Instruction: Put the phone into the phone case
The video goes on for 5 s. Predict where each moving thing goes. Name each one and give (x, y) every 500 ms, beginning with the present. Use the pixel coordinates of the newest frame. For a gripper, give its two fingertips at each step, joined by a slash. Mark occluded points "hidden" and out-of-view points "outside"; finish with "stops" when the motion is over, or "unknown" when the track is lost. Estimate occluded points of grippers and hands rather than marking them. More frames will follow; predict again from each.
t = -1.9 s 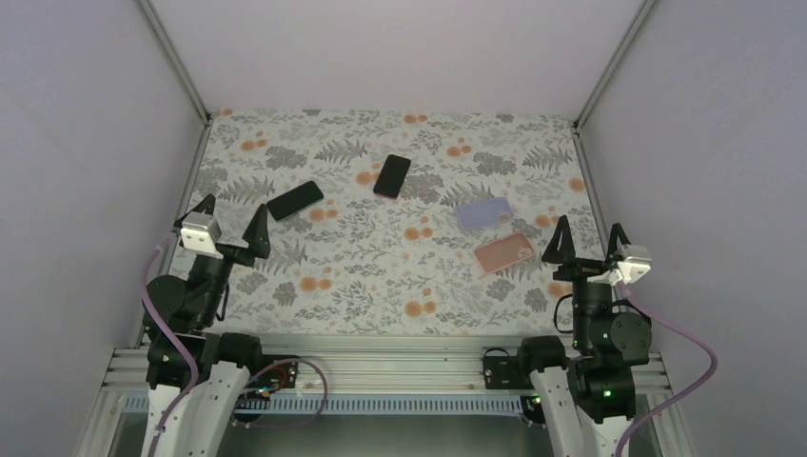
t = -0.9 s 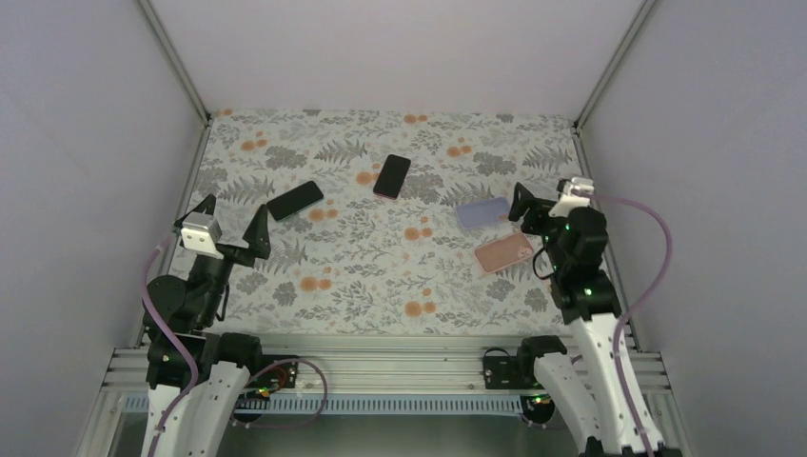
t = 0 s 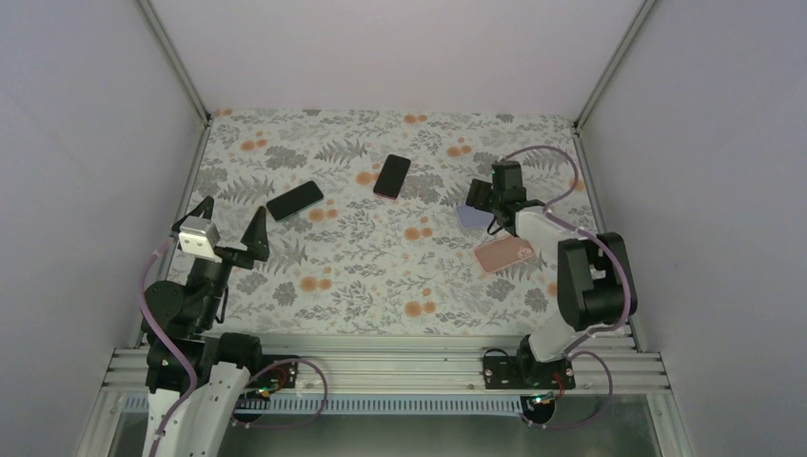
lavender phone case: (483, 215) (483, 215) (483, 215) (483, 215) (484, 216) hidden (407, 251) (374, 274) stops
robot's right gripper: (474, 189)/(506, 197) (473, 198)/(493, 205) (474, 197)/(491, 203) (476, 198)/(487, 202) (470, 210)/(473, 211) (449, 226)/(450, 226) (397, 260)/(398, 260) (372, 286)/(372, 285) (377, 292)/(380, 286) (386, 294)/(396, 275) (381, 298)/(398, 270)

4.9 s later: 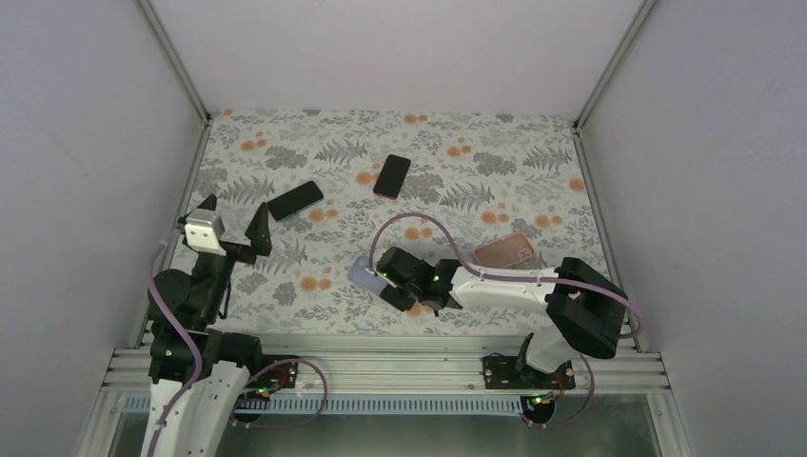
black phone with pale green edge: (295, 199) (295, 199) (295, 199) (295, 199) (295, 199) (295, 199) (296, 208) (299, 224) (304, 234) stops
robot's left gripper: (215, 196)/(264, 204) (213, 196)/(263, 203) (214, 194)/(264, 199) (232, 180)/(277, 178) (268, 173)/(306, 169) (291, 170)/(325, 166) (300, 183)/(332, 181) (301, 210)/(333, 209) (291, 226)/(325, 227) (289, 238)/(324, 243) (294, 240)/(327, 247)
robot's right gripper: (387, 291)/(403, 266) (385, 309)/(402, 277) (394, 295)/(416, 263) (393, 280)/(421, 251) (397, 268)/(431, 243) (404, 260)/(441, 239) stops

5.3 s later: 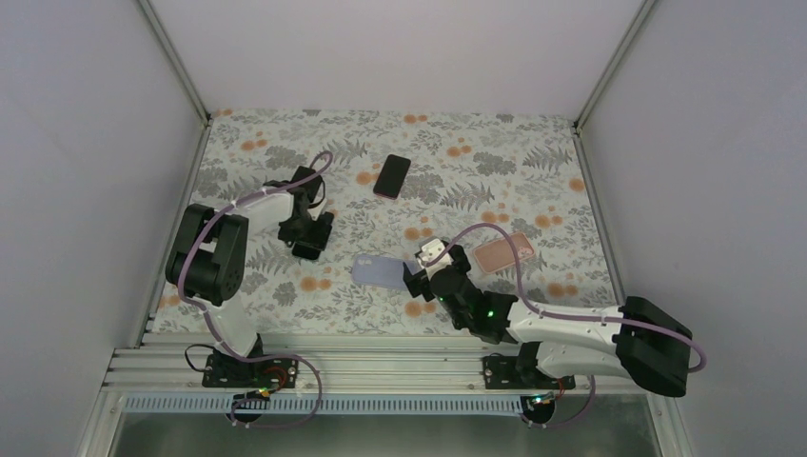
black phone with pale green edge: (313, 235) (325, 236) (360, 230) (389, 237) (395, 245) (396, 250) (401, 260) (400, 258) (392, 262) (387, 264) (384, 264)
robot's left gripper: (299, 240)/(325, 246) (309, 237)/(334, 247) (346, 225)/(367, 246) (371, 226)/(386, 255) (378, 235)/(390, 266) (378, 236)/(390, 267) (363, 228)/(392, 262) (339, 237)/(376, 253) (334, 250)/(367, 253) (344, 263)/(369, 263) (350, 270)/(370, 269)
robot's right gripper: (406, 263)/(442, 243) (406, 249)/(442, 230) (408, 232)/(437, 216) (405, 235)/(424, 221) (402, 240)/(408, 233) (407, 242)/(407, 242) (416, 253)/(417, 253) (413, 253)/(414, 253) (406, 257)/(407, 257) (400, 260)/(401, 260) (397, 260)/(398, 261)

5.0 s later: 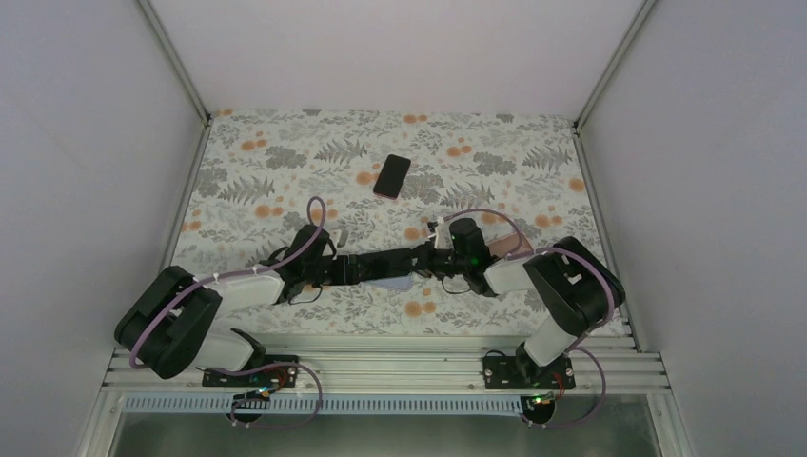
robot's right gripper: (397, 260)/(398, 261) (392, 260)/(393, 261) (388, 267)/(393, 271) (389, 259)/(402, 263) (404, 259)/(419, 260) (409, 269)/(418, 269) (407, 271)/(409, 271) (405, 261)/(408, 261) (404, 268)/(412, 266) (405, 272)/(414, 270) (411, 276)/(420, 274)

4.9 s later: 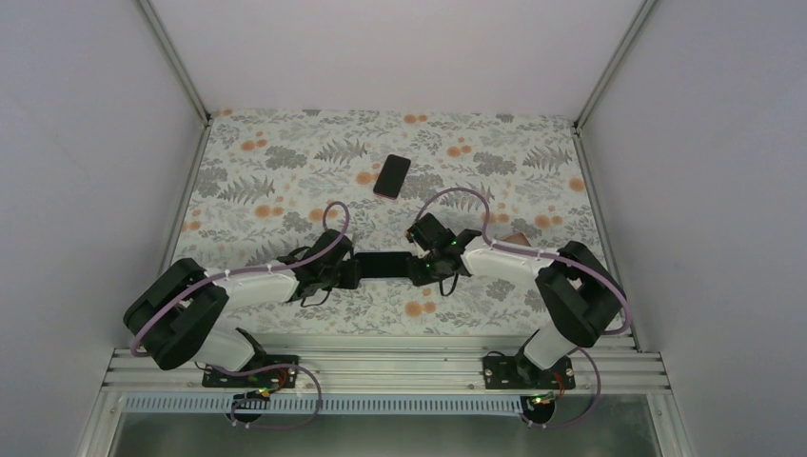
robot's left gripper: (352, 272)/(363, 273) (353, 272)/(363, 273) (353, 272)/(363, 273) (346, 276)/(360, 277) (353, 281)/(374, 282) (365, 286)/(386, 286) (359, 268)/(381, 267) (351, 268)/(375, 269) (359, 280)/(379, 281) (362, 280)/(378, 281) (350, 278)/(369, 278)
robot's right gripper: (411, 276)/(420, 274) (407, 273)/(415, 271) (410, 273)/(417, 271) (402, 266)/(418, 261) (385, 247)/(406, 237) (387, 260)/(406, 251) (394, 293)/(410, 285) (386, 294)/(400, 286) (391, 294)/(401, 291) (392, 292)/(396, 291) (397, 281)/(406, 278)

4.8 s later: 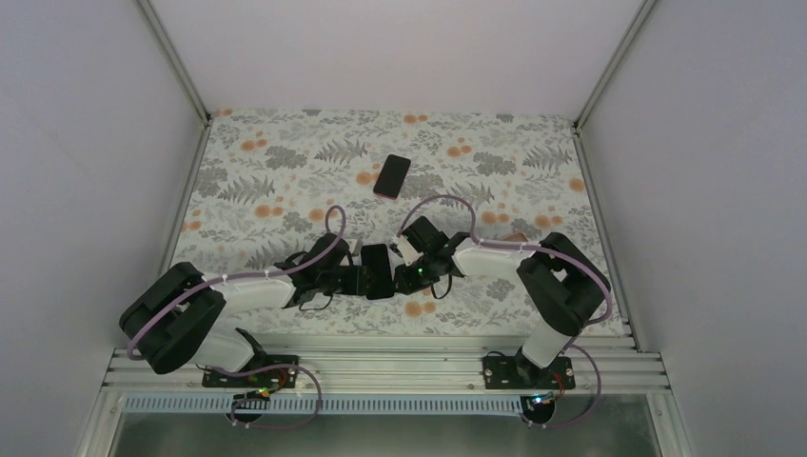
black phone with pale green edge: (377, 271) (377, 271) (377, 271) (378, 271) (372, 271) (352, 271) (330, 270) (314, 269) (308, 268) stops
lavender phone case: (377, 271) (377, 271) (377, 271) (378, 271) (372, 271) (352, 271) (330, 270) (314, 269) (308, 268) stops
robot's left gripper: (360, 279)/(376, 280) (336, 275)/(365, 274) (345, 271)/(381, 274) (361, 261)/(399, 269) (350, 268)/(387, 277) (349, 272)/(380, 278) (311, 275)/(343, 277) (298, 275)/(331, 273) (288, 276)/(324, 272) (290, 268)/(329, 262) (270, 215)/(313, 211)
robot's right gripper: (394, 288)/(400, 286) (390, 272)/(409, 265) (409, 260)/(444, 251) (436, 257)/(473, 254) (438, 253)/(474, 252) (437, 254)/(474, 252) (437, 254)/(473, 252) (437, 254)/(472, 253) (436, 255)/(472, 253) (439, 247)/(476, 246) (460, 225)/(498, 233)

